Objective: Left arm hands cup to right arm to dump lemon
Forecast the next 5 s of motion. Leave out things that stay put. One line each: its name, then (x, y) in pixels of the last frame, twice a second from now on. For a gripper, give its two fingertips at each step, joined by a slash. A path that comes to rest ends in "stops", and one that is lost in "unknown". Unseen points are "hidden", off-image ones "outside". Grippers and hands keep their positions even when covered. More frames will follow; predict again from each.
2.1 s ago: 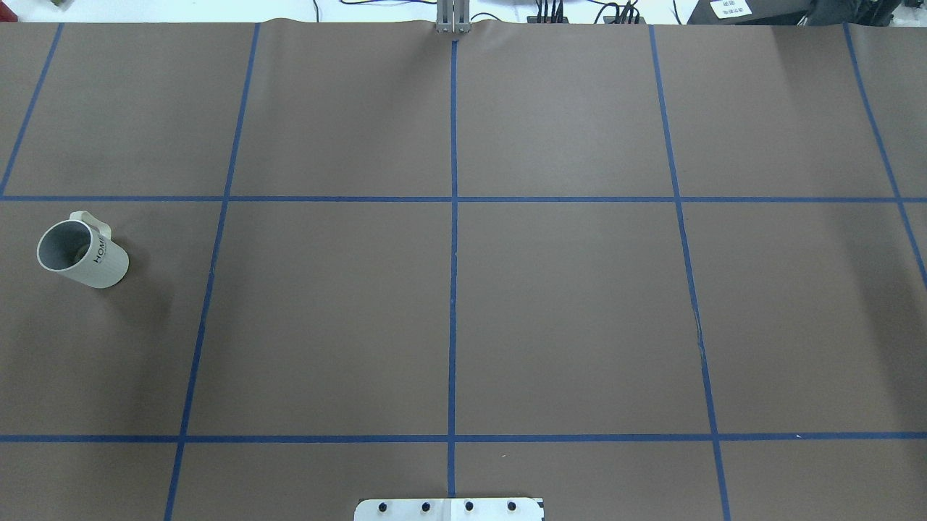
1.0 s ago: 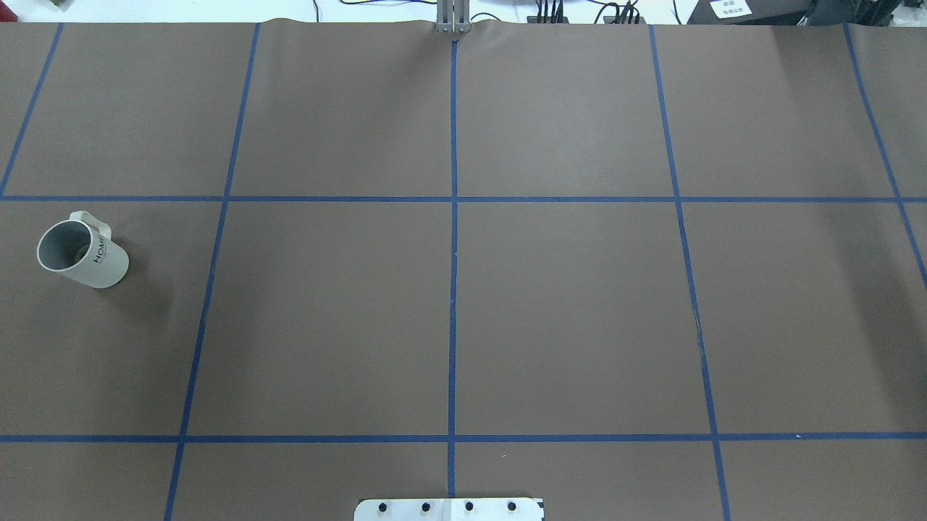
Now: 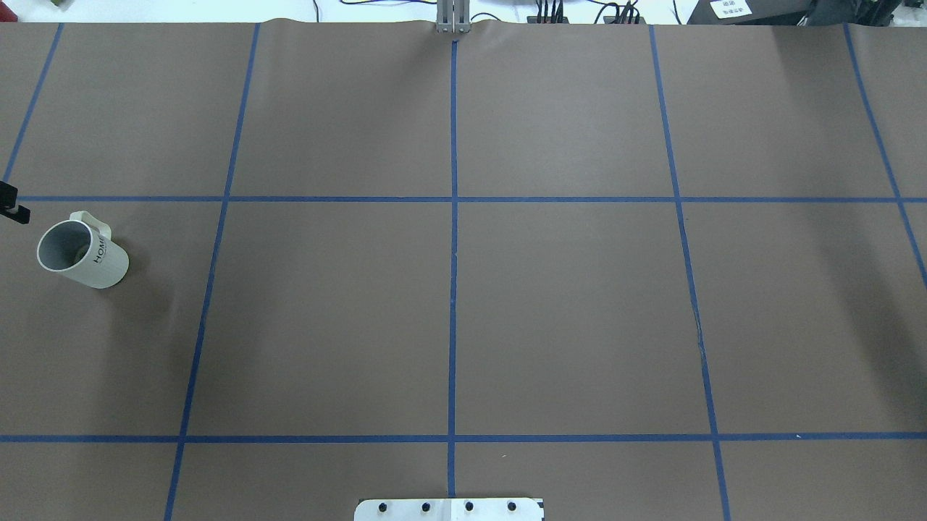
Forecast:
white mug: (84, 253) (84, 253) (84, 253) (87, 253) (136, 191) (187, 126) (257, 85) (333, 53) (396, 56) (434, 71) (453, 97)
robot's left gripper: outside/(8, 222) outside/(52, 242) (3, 261)/(59, 253) (40, 264)/(48, 263) (64, 226)/(66, 226) (131, 145)/(133, 144) (230, 70)/(233, 69) (306, 59)/(308, 57) (375, 77)/(377, 76) (409, 89)/(411, 87) (429, 117)/(431, 116)
robot's right gripper: outside outside outside outside outside (877, 100)/(924, 76) (732, 87)/(780, 59) (642, 90)/(690, 61) (586, 119)/(630, 83) (539, 164)/(579, 125) (510, 187)/(551, 147)

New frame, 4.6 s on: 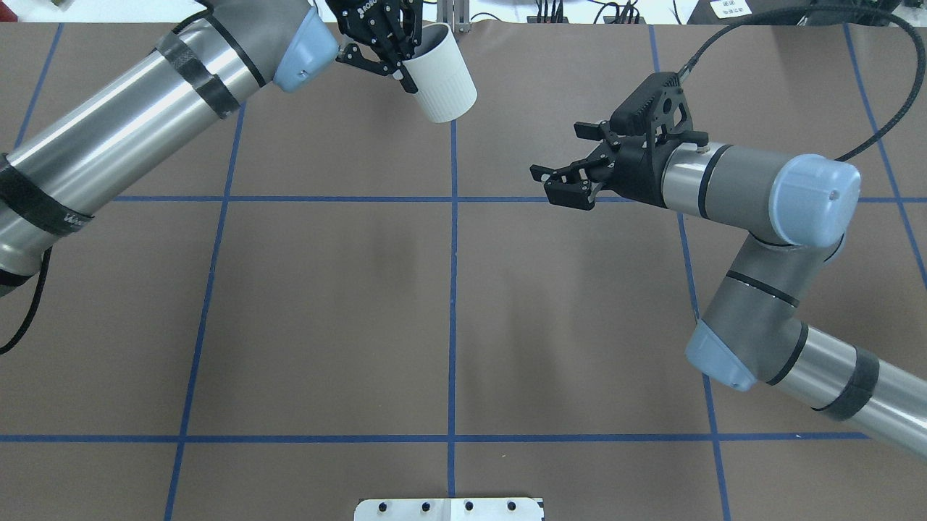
white mug: (439, 74) (456, 102) (473, 130) (490, 145) (500, 151) (508, 152) (515, 155) stops
robot's left gripper: (414, 94)/(416, 92) (431, 122)/(433, 121) (449, 150)/(451, 148) (464, 165)/(466, 164) (475, 173)/(477, 172) (483, 173)/(484, 172) (488, 178)/(490, 176) (489, 180)/(491, 178) (491, 181)/(493, 180) (491, 182)/(493, 180) (487, 188)/(503, 175)
robot's right gripper: (533, 170)/(573, 131) (507, 189)/(548, 149) (498, 189)/(540, 149) (498, 184)/(540, 146) (496, 189)/(539, 150) (492, 193)/(534, 155) stops

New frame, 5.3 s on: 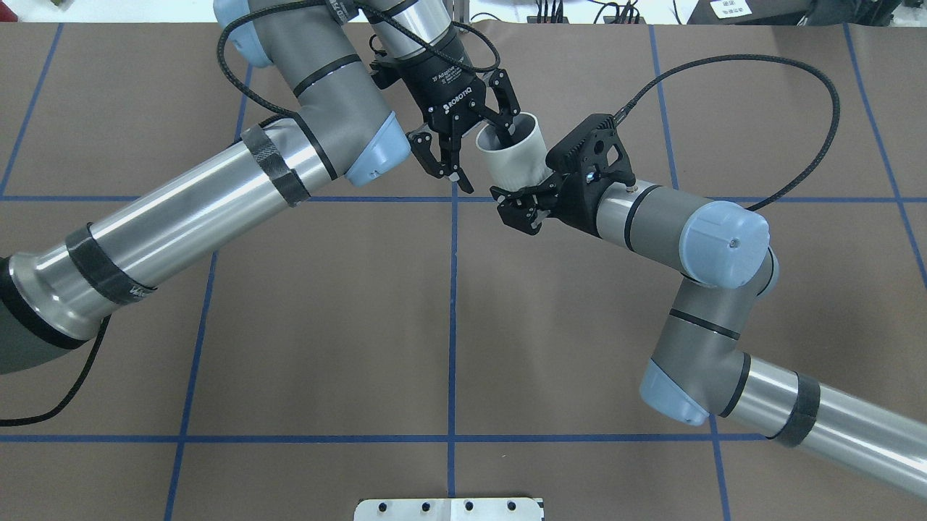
white mug: (516, 158) (540, 159) (612, 145) (779, 106) (911, 113) hidden hidden hidden hidden hidden hidden
robot's left gripper: (475, 193)/(510, 163) (452, 167)/(501, 123) (429, 130)/(477, 84) (413, 129)/(460, 84) (410, 126)/(457, 81) (407, 120)/(454, 74) (408, 112)/(456, 65) (408, 106)/(456, 58) (408, 98)/(456, 49) (411, 88)/(460, 38) (419, 78)/(469, 27)
robot's right gripper: (494, 191)/(532, 158) (512, 197)/(549, 165) (587, 177)/(626, 150) (746, 128)/(793, 115) (894, 144)/outside outside outside outside outside outside outside

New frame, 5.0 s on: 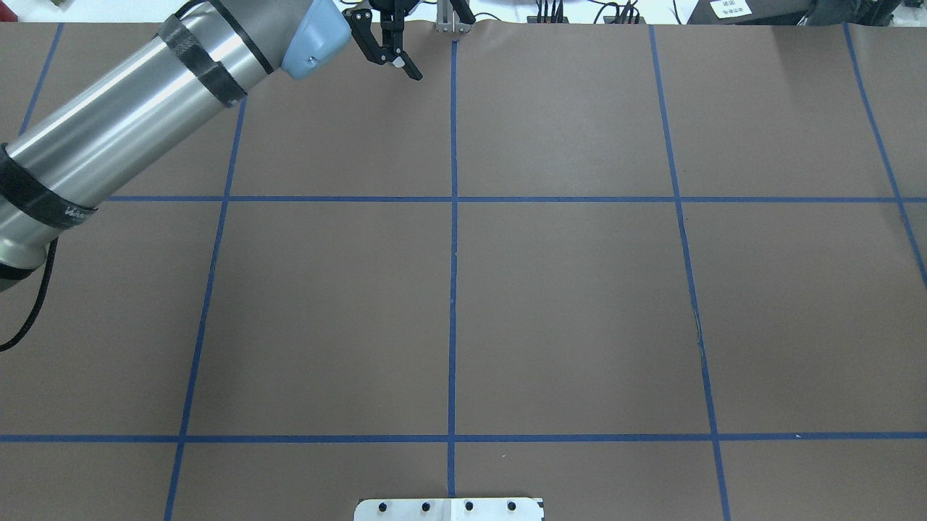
robot's left gripper: (419, 78)/(469, 27) (420, 60)/(470, 6) (420, 40)/outside (429, 31)/outside (432, 28)/outside (432, 29)/outside (433, 31)/outside (431, 32)/outside (430, 42)/outside (419, 50)/outside (403, 56)/(455, 7)

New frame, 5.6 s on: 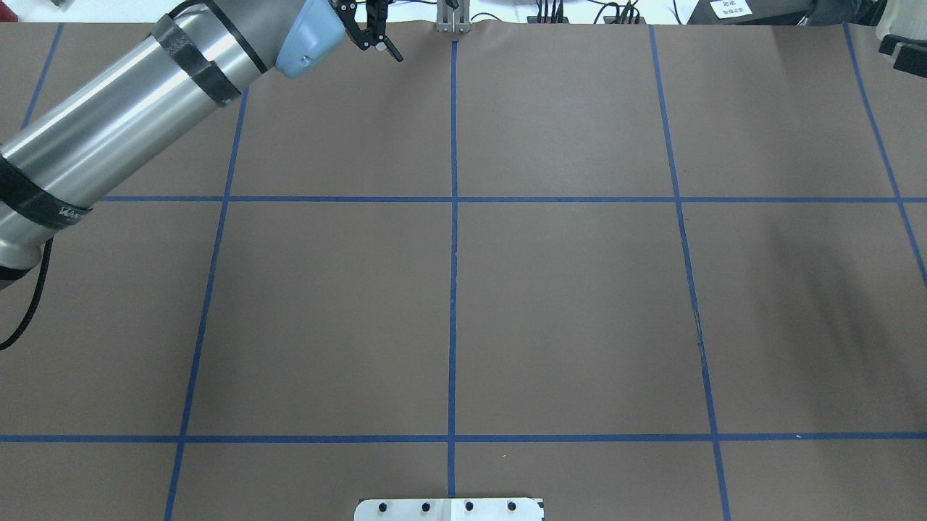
white mug: (910, 14) (816, 23) (736, 41) (665, 66) (594, 90) (555, 108) (521, 125) (506, 131) stops
robot's left gripper: (400, 57)/(452, 9) (402, 58)/(454, 10) (406, 61)/(458, 12) (422, 70)/(476, 22) (448, 88)/(505, 41) (414, 89)/(472, 40) (394, 102)/(450, 54) (407, 117)/(465, 70) (425, 141)/(483, 96) (438, 162)/(497, 119) (452, 165)/(495, 134)
robot's right gripper: (884, 42)/outside (777, 41)/(833, 17) (699, 77)/(754, 47) (636, 106)/(690, 74) (569, 131)/(620, 98) (532, 151)/(582, 117) (496, 167)/(545, 134) stops

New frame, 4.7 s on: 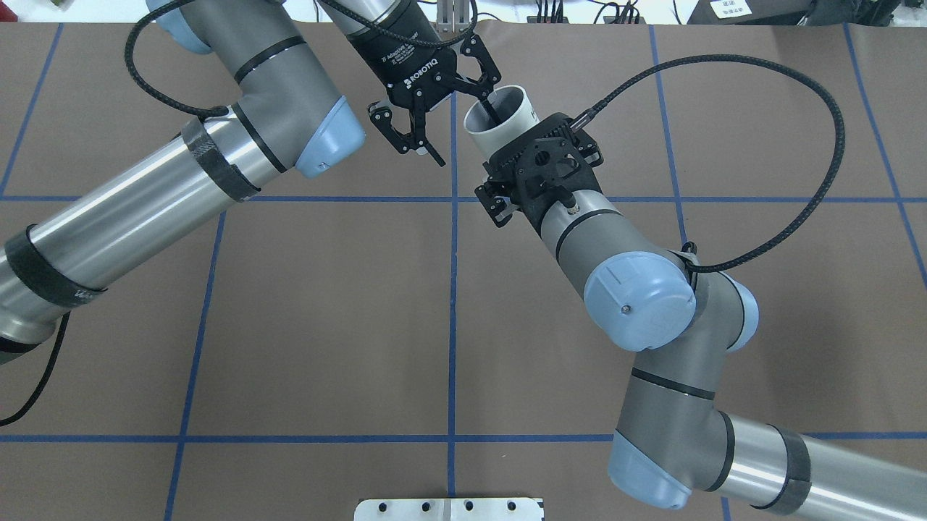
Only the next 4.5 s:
white mug: (505, 129) (505, 129) (506, 129) (507, 129) (508, 129) (508, 129) (508, 129) (501, 115) (473, 76) (432, 28)
robot's left gripper: (443, 164)/(497, 125) (457, 165)/(493, 138) (463, 165)/(491, 146) (468, 166)/(493, 149) (474, 163)/(495, 148) (476, 161)/(493, 150) (482, 157)/(486, 154) (476, 148)/(480, 145) (442, 91)/(445, 89) (388, 28)/(390, 25)
robot's right gripper: (490, 166)/(540, 133) (490, 166)/(540, 133) (490, 166)/(540, 134) (490, 166)/(540, 134) (490, 166)/(540, 134) (490, 166)/(540, 134) (489, 169)/(545, 132) (492, 170)/(548, 134) (494, 172)/(550, 135) (517, 169)/(571, 133)

